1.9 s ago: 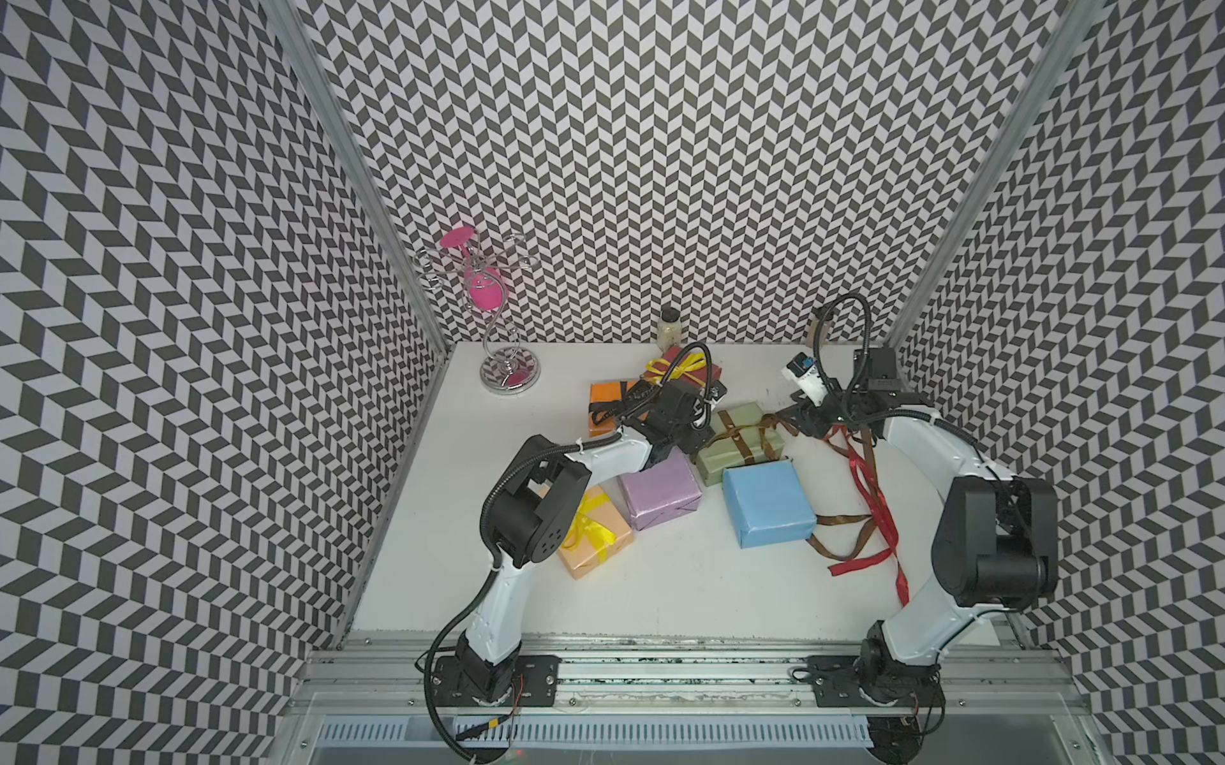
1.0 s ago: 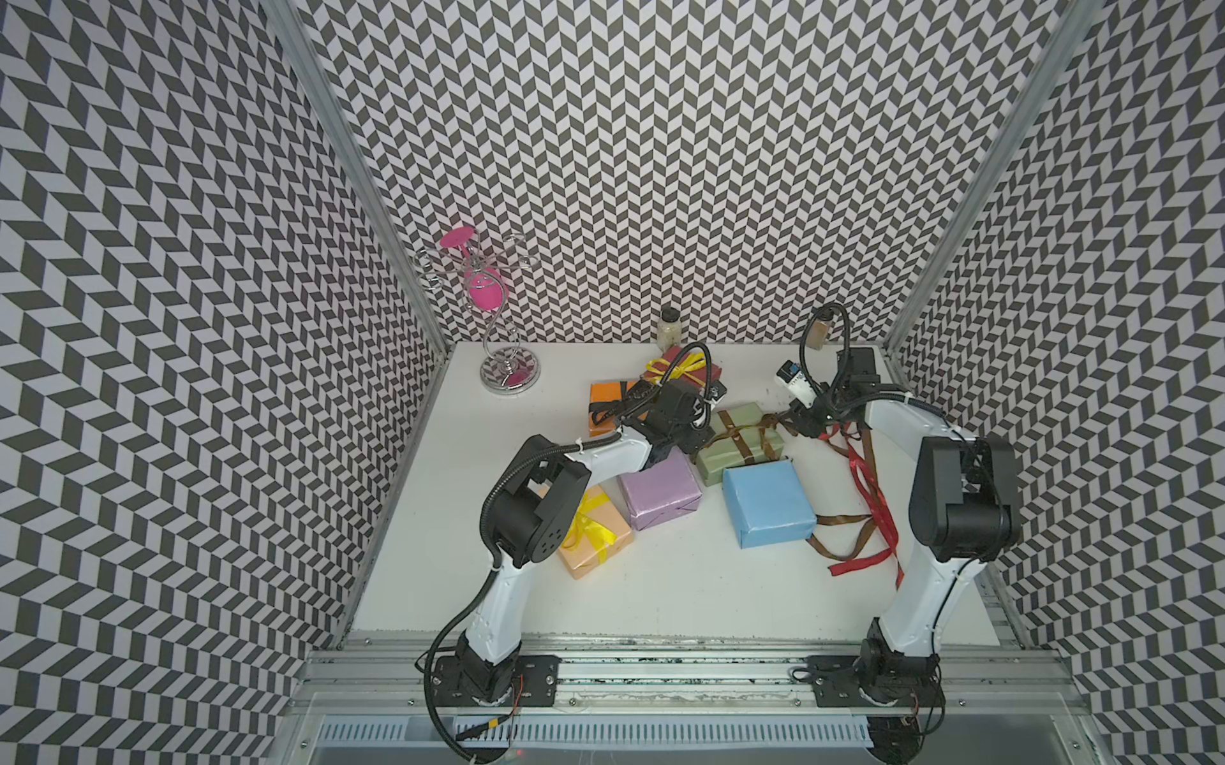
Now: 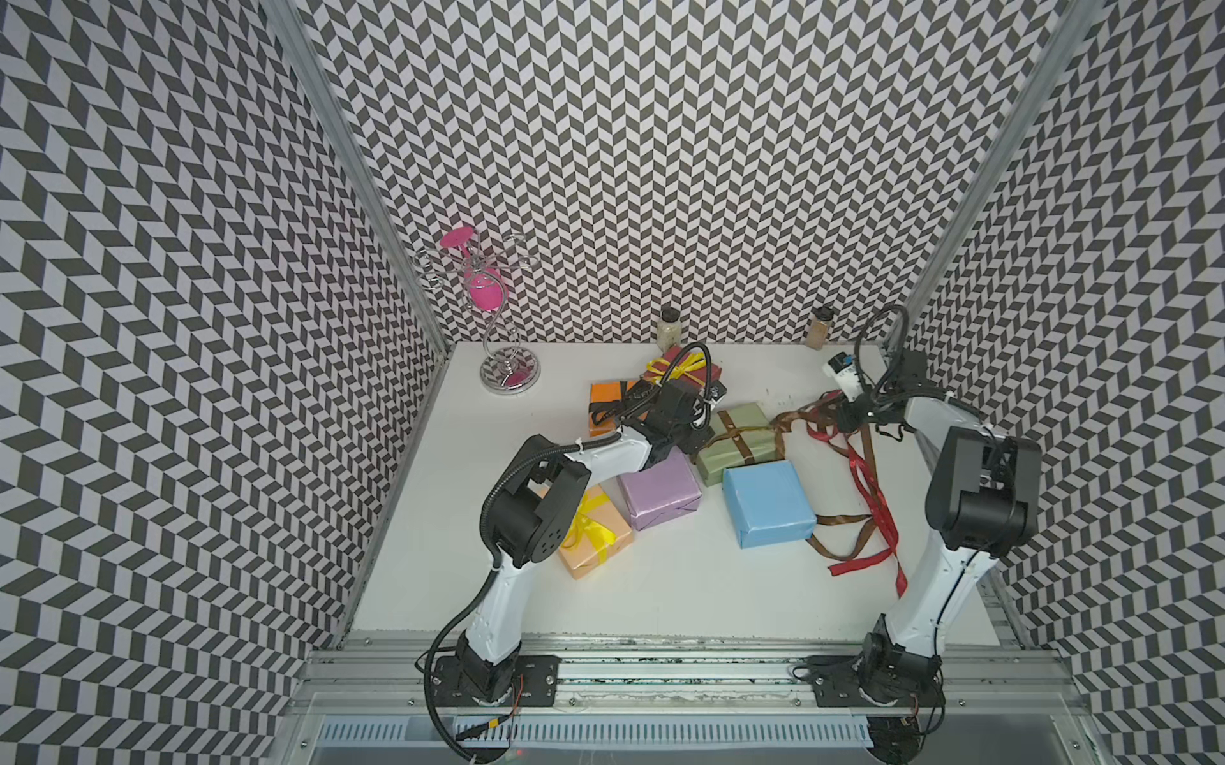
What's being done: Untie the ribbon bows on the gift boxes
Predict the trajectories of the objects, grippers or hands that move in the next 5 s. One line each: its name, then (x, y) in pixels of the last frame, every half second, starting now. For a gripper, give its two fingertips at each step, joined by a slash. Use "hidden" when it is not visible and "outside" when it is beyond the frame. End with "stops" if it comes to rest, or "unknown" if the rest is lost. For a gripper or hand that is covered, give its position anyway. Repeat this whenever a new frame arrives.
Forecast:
brown ribbon: (754, 434) (758, 436) (760, 437) (757, 438) (743, 439) (739, 438) (738, 438) (735, 438) (741, 438) (737, 423) (750, 388)
robot's right gripper: (819, 409)/(820, 408) (850, 405)/(854, 404) (835, 400)/(856, 392) (754, 430)/(769, 415) (734, 466)/(746, 452) (732, 450)/(743, 439) (732, 447)/(743, 437) (729, 442)/(729, 441) (725, 437)/(726, 436) (734, 395)/(735, 394) (767, 333)/(768, 331)

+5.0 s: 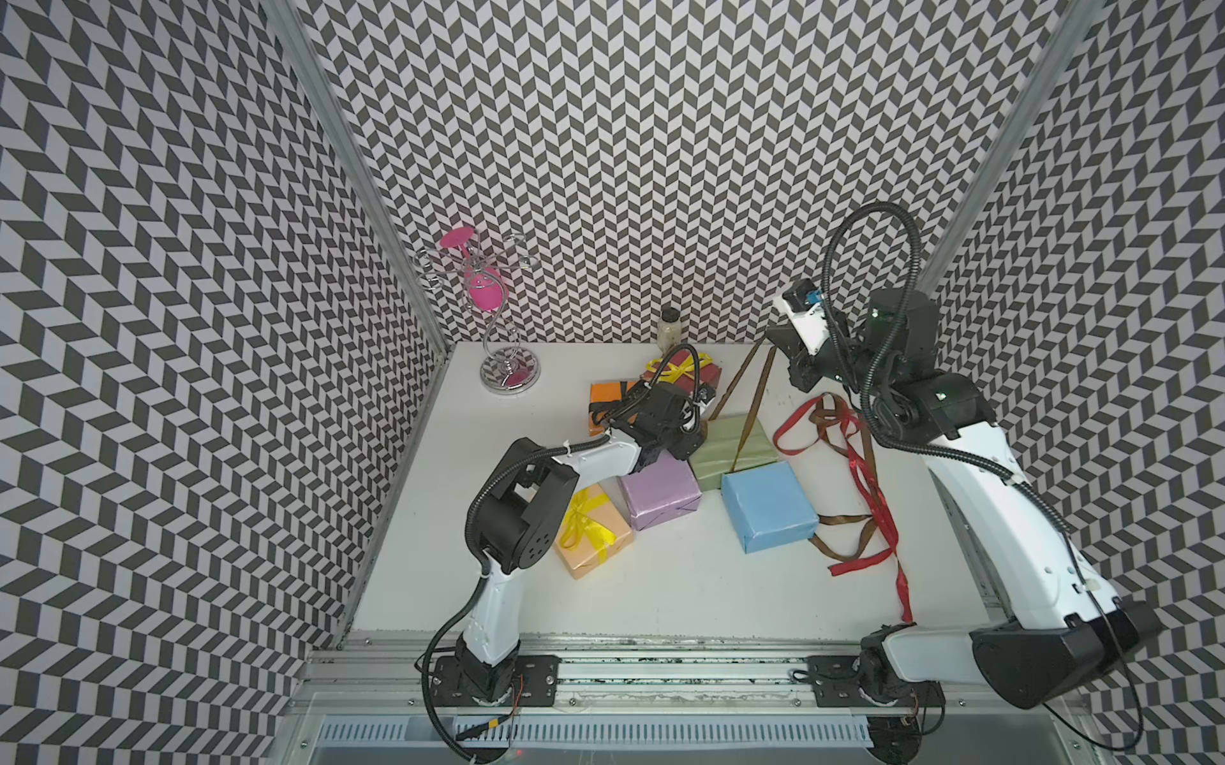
brown ribbon: (750, 388) (783, 344) (825, 321) (923, 313) (990, 367) (904, 449) (848, 474) (844, 487) stops
robot's left gripper: (678, 411)/(700, 434) (677, 412)/(699, 435) (677, 412)/(699, 435) (677, 412)/(699, 436) (676, 413)/(698, 437) (672, 407)/(695, 431) (644, 370)/(672, 393) (566, 389)/(597, 408) (538, 429)/(567, 450) (525, 457)/(554, 477) (522, 467)/(551, 487)
robot's right gripper: (767, 333)/(768, 331) (824, 256)/(826, 254) (898, 212)/(902, 209) (1082, 124)/(1089, 122) outside (963, 245)/(966, 244) (854, 350)/(856, 349) (833, 378)/(856, 374) (724, 420)/(741, 389) (645, 524)/(650, 493) (600, 541)/(603, 514)

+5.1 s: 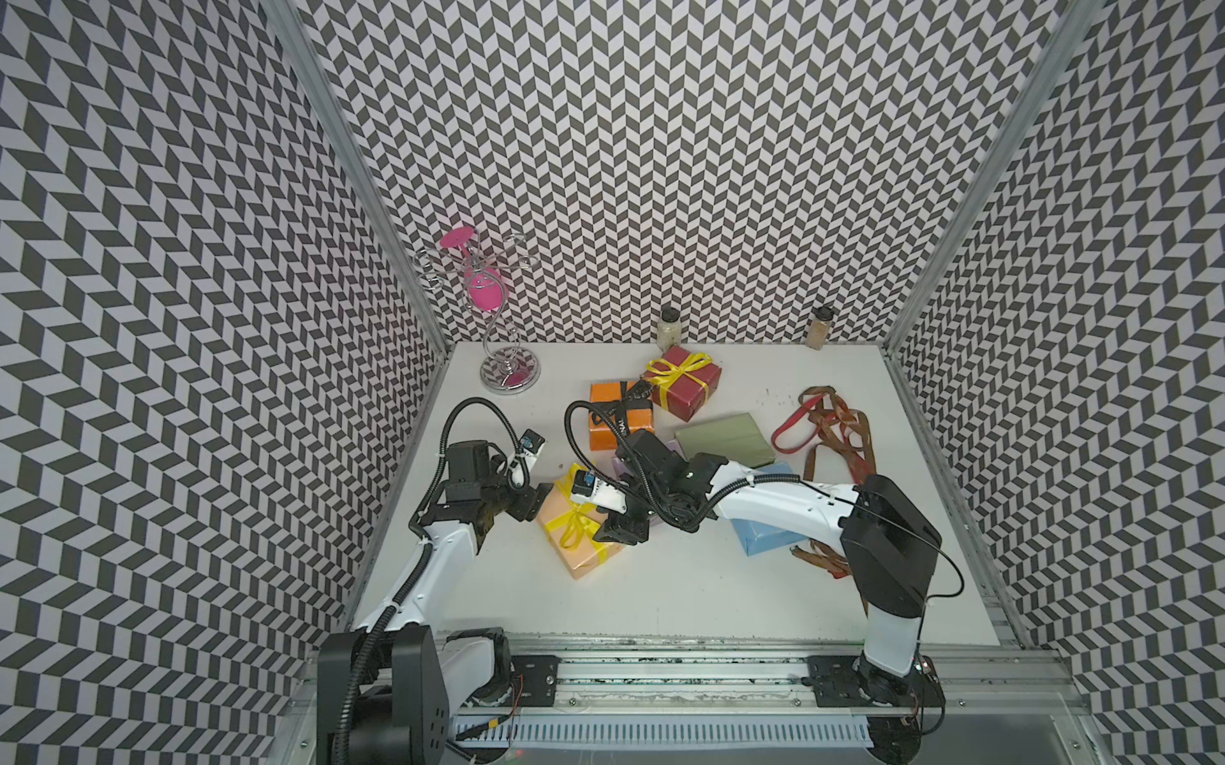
peach gift box: (584, 526) (584, 526) (580, 522) (579, 522) (578, 520) (578, 520) (579, 522) (592, 531) (629, 551) (608, 542) (598, 529)
yellow ribbon: (580, 518) (580, 520) (576, 520) (578, 512) (576, 509) (574, 512) (575, 517) (589, 525) (624, 535) (608, 532) (597, 521)
robot's right gripper: (596, 539)/(599, 512) (594, 539)/(596, 522) (596, 532)/(596, 531) (630, 508)/(630, 506) (639, 516)/(643, 491) (598, 539)/(600, 514) (588, 537)/(590, 524) (604, 531)/(604, 529) (625, 507)/(625, 505) (604, 501)/(604, 500) (592, 498)/(592, 496)

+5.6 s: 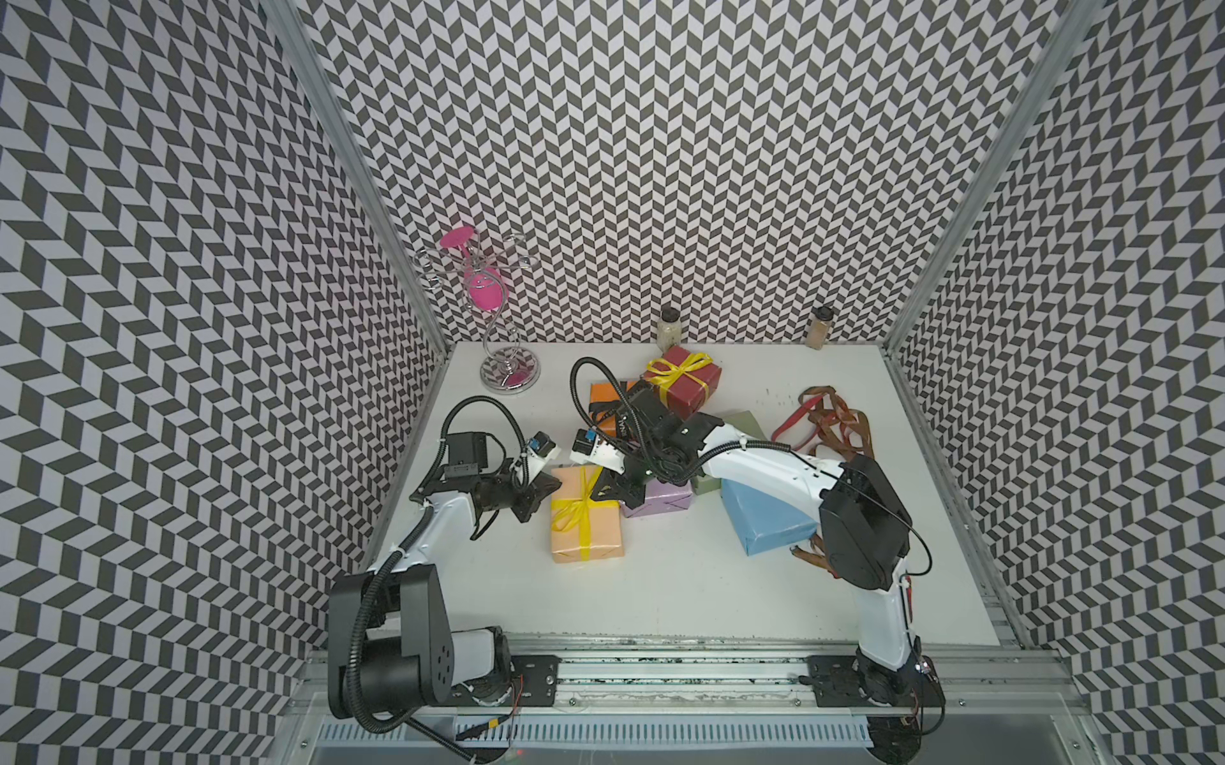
yellow ribbon: (584, 509) (580, 507) (581, 501) (585, 498) (589, 495) (587, 491) stops
robot's left gripper: (557, 482)/(560, 485) (557, 488)/(559, 489) (556, 482)/(557, 484) (555, 481)/(556, 483) (554, 481)/(555, 482) (550, 478)/(551, 479) (547, 481)/(549, 483) (553, 472)/(563, 485) (571, 505)/(580, 519) (579, 502)/(585, 511) (581, 505)/(582, 506)
robot's right gripper: (592, 498)/(592, 497) (592, 498)/(592, 496) (610, 520)/(610, 519) (637, 523)/(637, 522) (656, 502)/(655, 499) (668, 486)/(668, 484) (621, 425)/(621, 424) (631, 425)/(648, 400) (636, 481)/(643, 453) (627, 491)/(632, 467) (621, 506)/(623, 493)

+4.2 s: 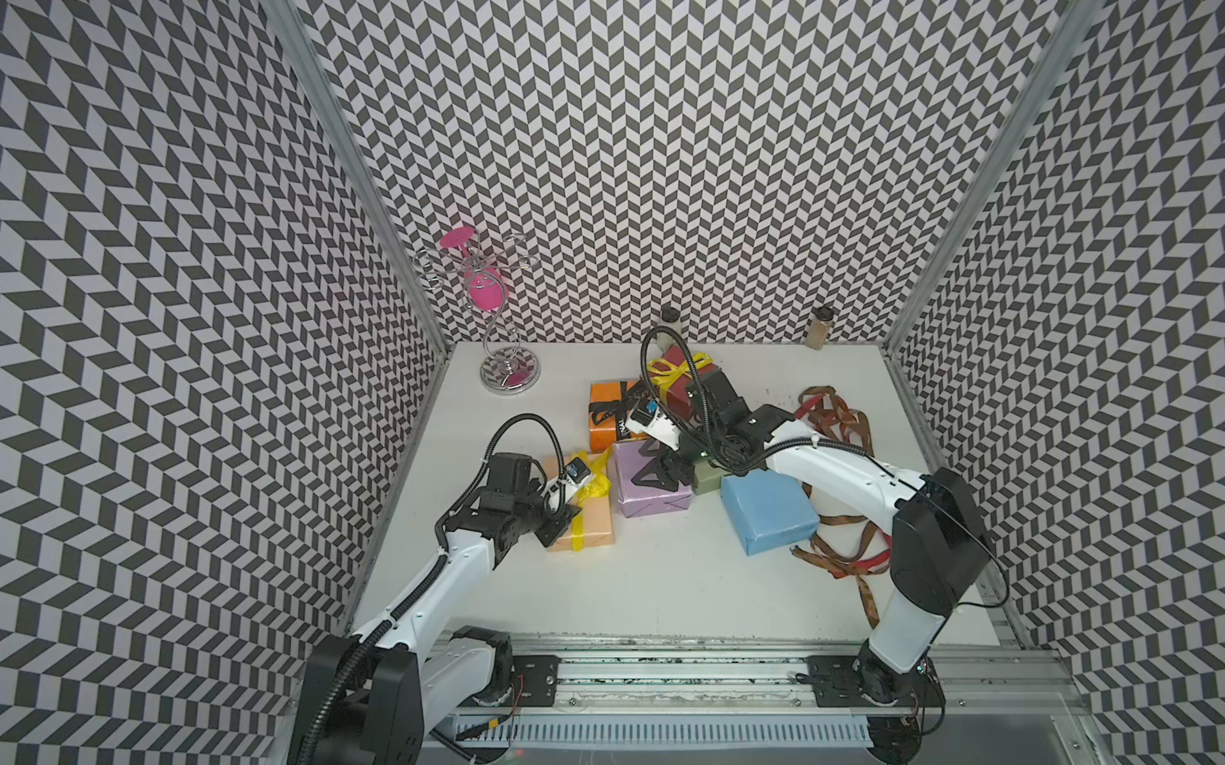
robot's left gripper: (570, 499)/(579, 511) (582, 507)/(584, 509) (580, 502)/(581, 503) (562, 503)/(563, 505) (548, 520)/(564, 547) (518, 467)/(546, 490) (522, 459)/(551, 481) stops
robot's right gripper: (633, 481)/(640, 455) (624, 498)/(628, 479) (615, 509)/(617, 497) (612, 510)/(614, 498) (600, 494)/(602, 484) (598, 500)/(604, 478) (597, 501)/(600, 472) (587, 504)/(588, 477) (582, 495)/(583, 475) (579, 485)/(581, 469) (577, 487)/(577, 485)

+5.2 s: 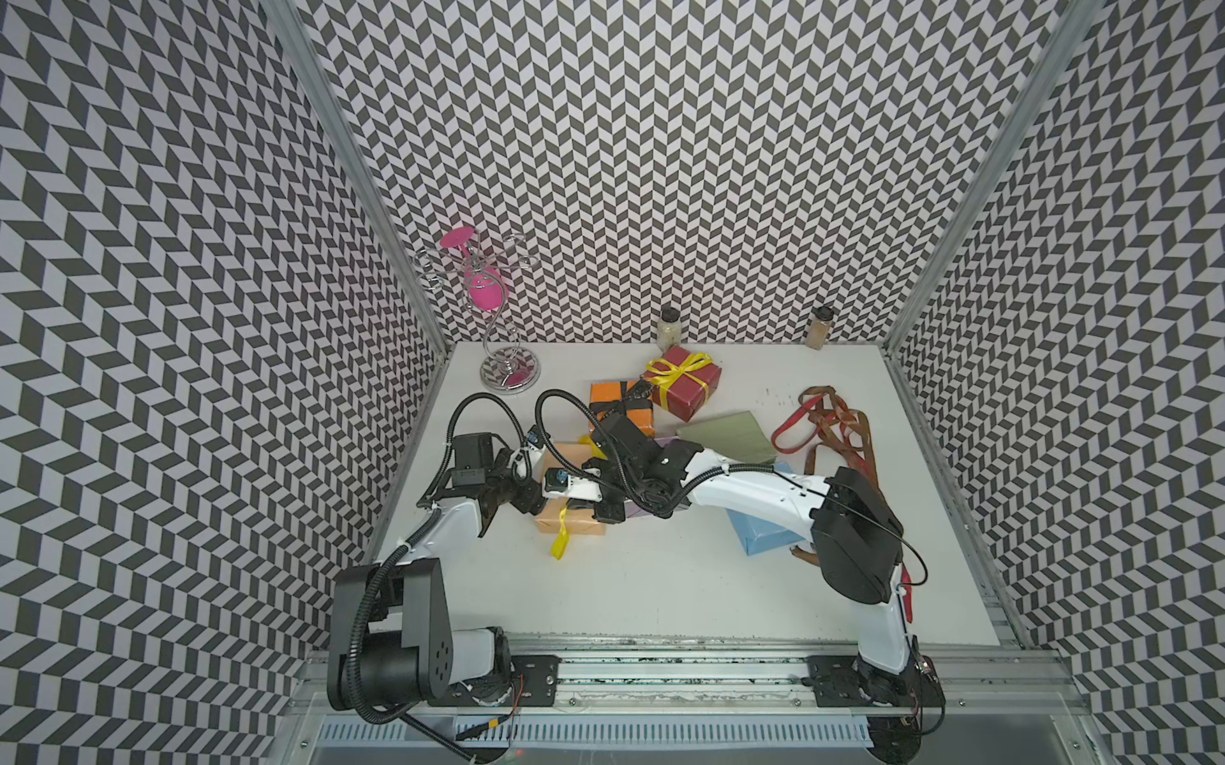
yellow ribbon: (572, 495) (588, 541) (589, 542) (590, 543) (590, 542) (592, 539) (595, 535) (595, 532) (594, 533) stops
robot's left gripper: (530, 462)/(558, 485) (530, 463)/(559, 484) (530, 464)/(559, 486) (531, 461)/(558, 485) (543, 463)/(562, 486) (561, 467)/(572, 491) (571, 462)/(578, 482) (576, 466)/(581, 480) (575, 473)/(575, 474) (565, 488)/(566, 489) (548, 468)/(560, 489)
robot's right gripper: (569, 508)/(569, 506) (586, 614)/(584, 610) (595, 503)/(596, 484) (582, 507)/(584, 489) (611, 499)/(613, 482) (621, 496)/(624, 479) (619, 498)/(621, 481) (619, 500)/(621, 483) (618, 499)/(620, 483) (605, 491)/(608, 475) (593, 497)/(595, 476)

